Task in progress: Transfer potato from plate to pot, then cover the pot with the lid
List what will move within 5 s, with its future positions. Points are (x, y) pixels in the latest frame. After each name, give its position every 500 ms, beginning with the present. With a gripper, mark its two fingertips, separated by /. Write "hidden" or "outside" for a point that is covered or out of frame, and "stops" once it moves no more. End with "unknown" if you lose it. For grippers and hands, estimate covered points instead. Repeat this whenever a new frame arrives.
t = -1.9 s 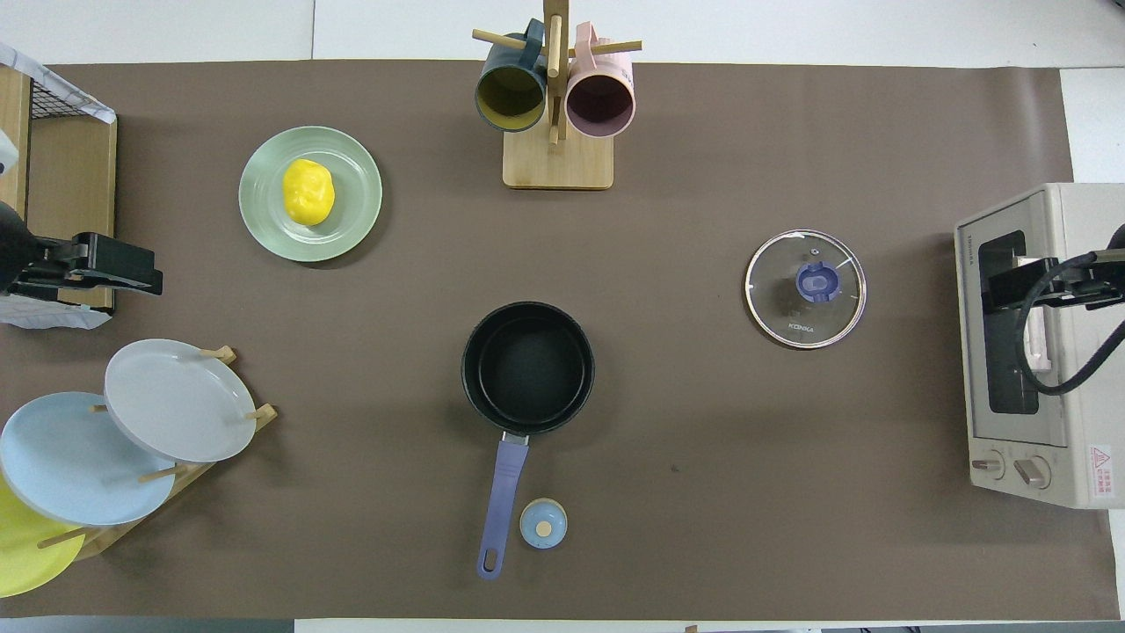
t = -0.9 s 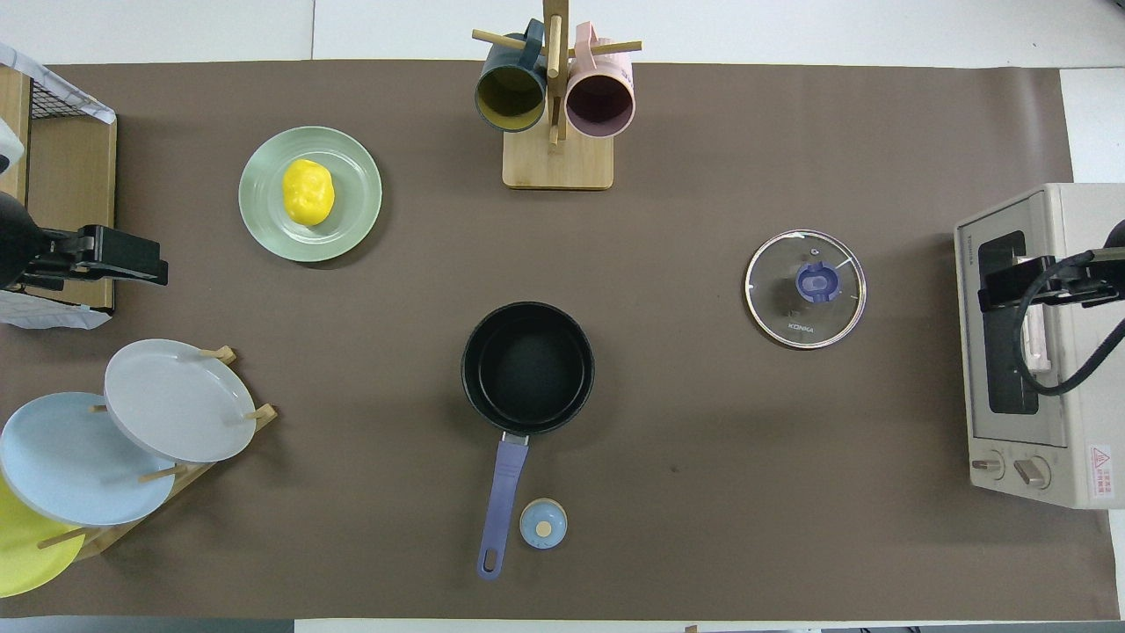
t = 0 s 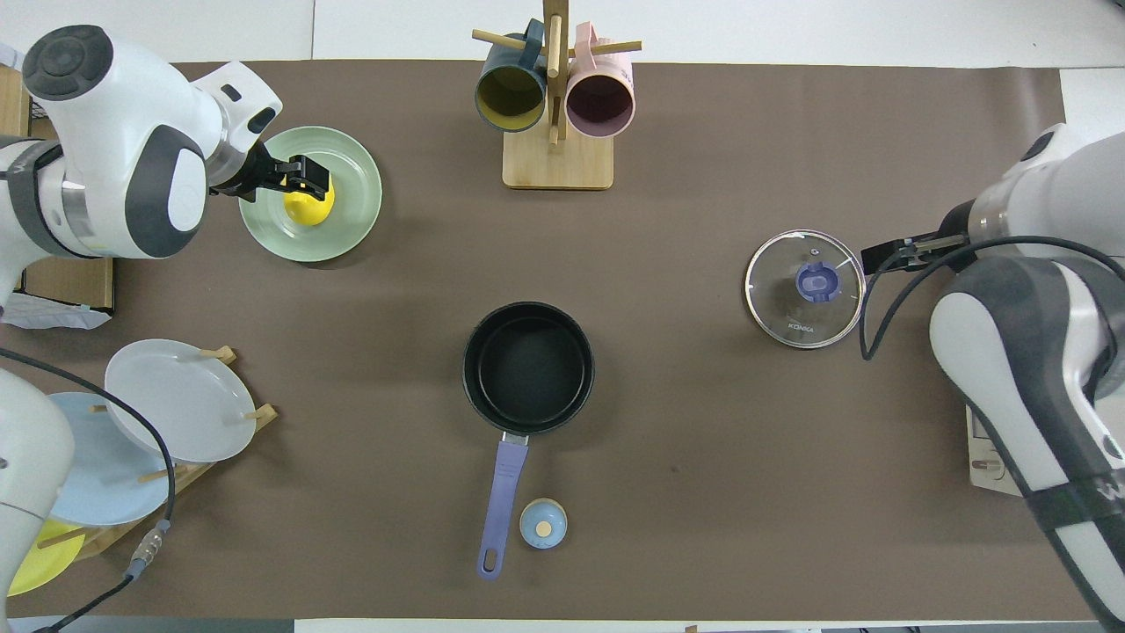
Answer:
yellow potato: (308, 192) (308, 192) (308, 192) (305, 189) (304, 188) (384, 280) (547, 397) hidden hidden hidden (541, 375)
glass lid with blue knob: (805, 288) (805, 288) (805, 288) (805, 288) (805, 288) (805, 288) (814, 284) (831, 280) (817, 280) (792, 287) (773, 285)
robot's left gripper: (315, 190)/(251, 192) (323, 178)/(260, 175) (339, 187)/(277, 183) (335, 194)/(286, 191) (314, 176)/(271, 176) (409, 268)/(355, 275) (571, 387)/(524, 392) (563, 387)/(519, 392) (568, 384)/(526, 389) (568, 387)/(510, 390) (546, 370)/(478, 373)
robot's right gripper: (943, 253)/(869, 265) (871, 248)/(805, 263) (851, 255)/(790, 269) (844, 259)/(784, 273) (843, 269)/(783, 282) (831, 274)/(790, 284) (844, 260)/(800, 272) (875, 254)/(825, 268) (850, 258)/(801, 273) (822, 264)/(774, 279) (807, 265)/(758, 278)

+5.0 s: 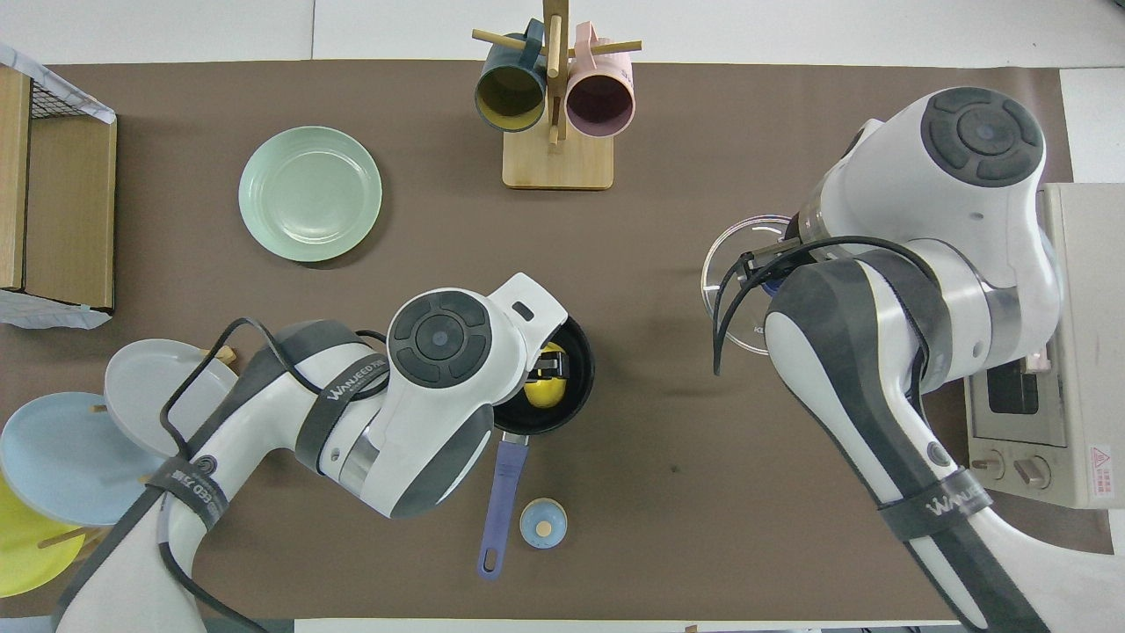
glass lid with blue knob: (772, 285) (683, 296) hidden hidden hidden hidden hidden hidden hidden hidden (527, 368)
robot's left gripper: (545, 369)/(476, 373) (389, 273)/(306, 284) (178, 247)/(91, 253) (147, 271)/(51, 274) (160, 282)/(63, 283) (138, 269)/(37, 271) (139, 276)/(39, 278) stops
robot's right gripper: (804, 265)/(755, 278) (710, 283)/(659, 291) (571, 324)/(520, 330) (557, 327)/(507, 329) (556, 341)/(507, 344) (555, 348)/(506, 349) (547, 356)/(498, 355) (548, 362)/(499, 360) (548, 363)/(499, 360) (578, 347)/(508, 343) (702, 277)/(621, 271)

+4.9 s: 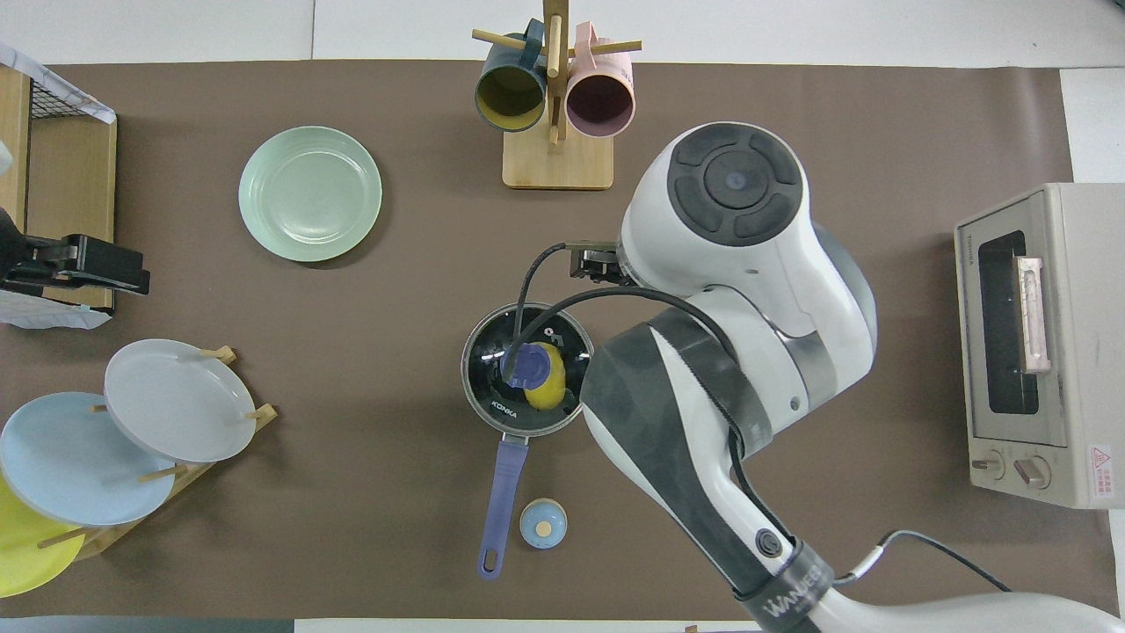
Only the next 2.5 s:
robot's right gripper: (678, 281)/(599, 274) (876, 252)/(785, 254) (1019, 283)/(921, 291) (1086, 286)/(987, 295) (1086, 282)/(987, 292) (1095, 285)/(996, 294)

